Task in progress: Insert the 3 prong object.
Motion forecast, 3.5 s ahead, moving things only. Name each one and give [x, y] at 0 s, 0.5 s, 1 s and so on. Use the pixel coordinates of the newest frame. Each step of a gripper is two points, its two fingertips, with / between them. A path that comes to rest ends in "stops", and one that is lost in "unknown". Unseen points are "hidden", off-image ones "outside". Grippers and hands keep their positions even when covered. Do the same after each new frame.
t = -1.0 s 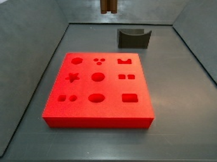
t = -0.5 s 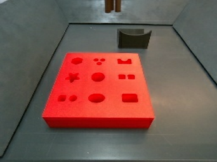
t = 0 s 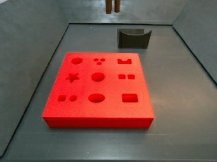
brown three-prong peg: [113, 4] [110, 10] [108, 15] [106, 22] [104, 30] [102, 38] [101, 45] [100, 51]
robot gripper: outside outside outside [101, 17]/[112, 10] [99, 27]/[110, 20] [98, 37]/[107, 29] [97, 45]/[106, 37] [96, 52]/[105, 44]

